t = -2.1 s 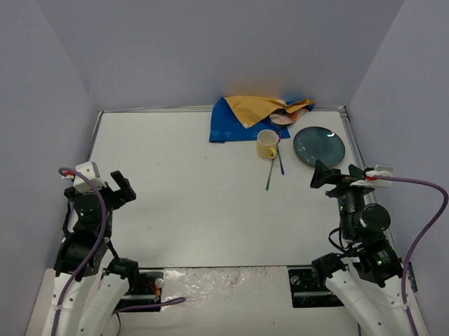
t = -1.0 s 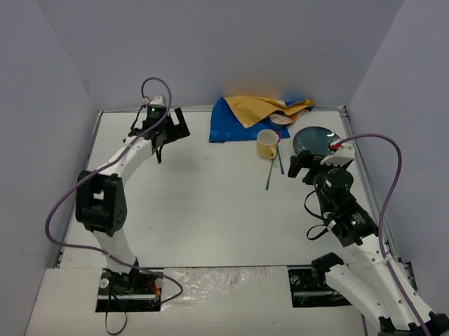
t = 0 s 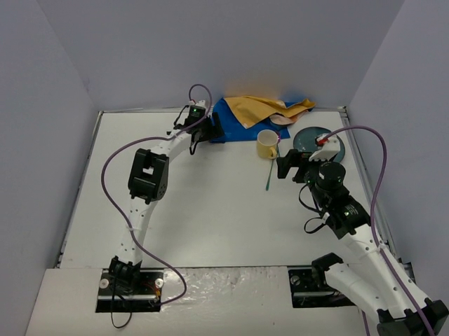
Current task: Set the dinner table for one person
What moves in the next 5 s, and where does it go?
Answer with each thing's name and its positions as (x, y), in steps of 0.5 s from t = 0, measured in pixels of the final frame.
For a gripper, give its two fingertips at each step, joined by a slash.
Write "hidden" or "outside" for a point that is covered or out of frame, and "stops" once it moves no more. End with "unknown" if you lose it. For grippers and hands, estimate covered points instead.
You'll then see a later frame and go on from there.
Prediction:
blue cartoon placemat: (254, 118) (251, 120) (185, 131) (165, 156) (164, 161) (166, 162) (181, 167) (191, 179) (196, 184) stops
robot's left gripper: (212, 137)/(224, 134) (208, 131)/(208, 131) (156, 108)/(156, 108) (146, 190)/(146, 190) (142, 199)/(142, 199) (143, 200)/(143, 200) (155, 206)/(155, 206) (150, 194)/(167, 191) (184, 163)/(202, 166) (205, 174)/(216, 177) (201, 170)/(202, 170)
robot's right gripper: (279, 158)/(304, 158) (280, 158)/(306, 158) (264, 161)/(288, 158) (226, 188)/(244, 180) (203, 188)/(220, 182) (209, 188)/(218, 185) (231, 193)/(231, 193) (256, 201)/(256, 201) stops

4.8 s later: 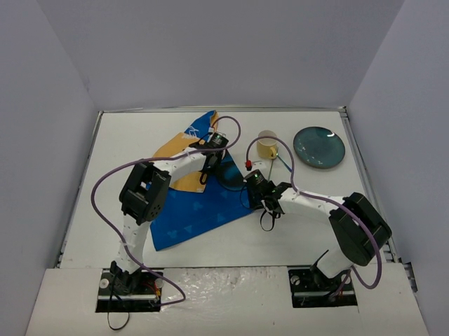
blue cartoon placemat: (196, 184) (195, 185) (178, 179) (179, 182) (180, 183) (183, 200) (178, 206) stops
robot's left gripper: (204, 170)/(210, 172) (180, 163)/(180, 163) (103, 142)/(122, 138) (145, 163)/(166, 159) (145, 175)/(162, 172) (149, 203)/(149, 203) (132, 176)/(154, 166) (125, 151)/(145, 147) (128, 150)/(147, 148) (132, 147)/(143, 146) (140, 147)/(140, 147)
robot's right gripper: (255, 202)/(255, 202) (256, 200)/(256, 200) (256, 200)/(256, 200) (255, 199)/(255, 199) (255, 199)/(255, 199) (249, 179)/(249, 179) (246, 174)/(246, 174) (244, 177)/(244, 177) (242, 181)/(242, 181) stops

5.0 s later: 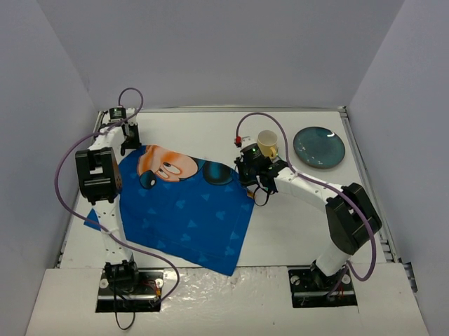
blue cartoon placemat: (175, 206) (172, 139) (167, 134) (193, 172) (188, 191) (181, 192) (182, 191) (181, 190) (178, 190) (175, 188) (173, 187)
robot's left gripper: (140, 147)/(140, 147) (93, 95)/(93, 95) (72, 125)/(72, 125) (82, 157)/(82, 157) (102, 188)/(102, 188) (98, 186)/(98, 186) (89, 167)/(107, 150) (158, 152)/(179, 146) (156, 162)/(175, 156) (144, 157)/(163, 150) (137, 155)/(156, 149)
robot's right gripper: (242, 179)/(242, 179) (254, 122)/(254, 122) (277, 99)/(277, 99) (268, 83)/(268, 83) (226, 114)/(226, 114) (211, 115)/(214, 113) (211, 105)/(233, 95) (255, 131)/(281, 130) (263, 162)/(289, 161) stops

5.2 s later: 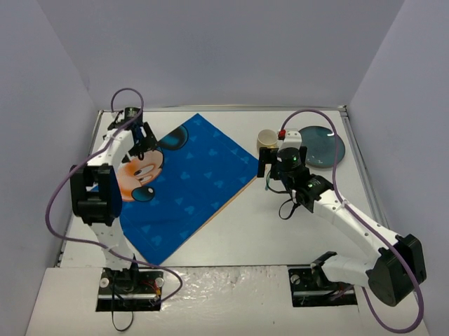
robot's left gripper: (132, 161)/(152, 151) (130, 185)/(148, 173) (122, 174)/(140, 162) (121, 168)/(139, 156) (115, 149)/(139, 140) (127, 176)/(151, 172) stops
robot's right gripper: (262, 164)/(287, 164) (265, 164)/(290, 163) (264, 166)/(289, 165) (263, 166)/(288, 165) (284, 152)/(308, 159) (311, 160)/(325, 177) (321, 166)/(329, 185) (324, 156)/(329, 174) (327, 156)/(328, 167) (328, 166)/(328, 166) (331, 163)/(331, 164)

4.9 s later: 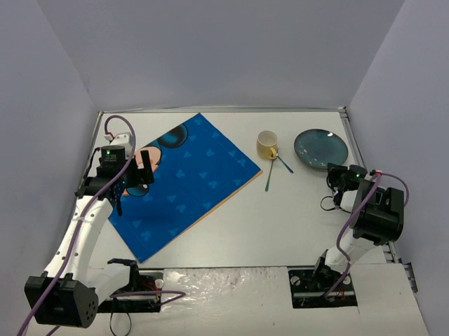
dark teal plate: (321, 148) (319, 131) (254, 131) (213, 148) (184, 170) (177, 169) (174, 171) stops
robot's left gripper: (125, 177)/(151, 174) (129, 175)/(153, 171) (144, 169)/(165, 163) (123, 173)/(148, 167) (114, 183)/(140, 177) stops
robot's right gripper: (331, 164)/(331, 165) (329, 148)/(329, 149) (277, 137)/(277, 137) (222, 153)/(223, 153) (204, 169)/(204, 169) (198, 169)/(198, 170) (196, 171)/(196, 171) (196, 172)/(196, 173) (190, 169)/(199, 175) (217, 159)/(235, 160) (276, 146)/(293, 145)

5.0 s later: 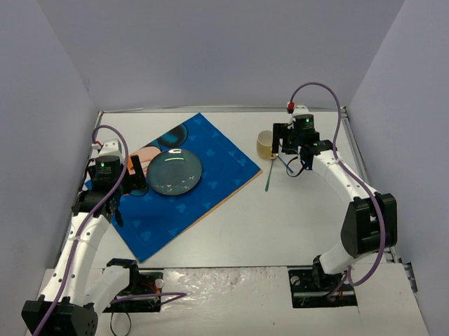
yellow mug: (267, 144) (267, 144) (267, 144) (267, 144) (267, 144) (267, 144) (267, 144) (267, 144) (269, 139) (252, 128) (220, 121)
robot's right gripper: (275, 145)/(293, 145) (271, 150)/(282, 148) (272, 156)/(279, 154) (273, 162)/(278, 161) (273, 155)/(278, 153) (272, 153)/(277, 151) (273, 150)/(275, 149) (273, 150)/(275, 149) (274, 142)/(276, 141) (259, 123)/(261, 122) (222, 123)/(223, 122)

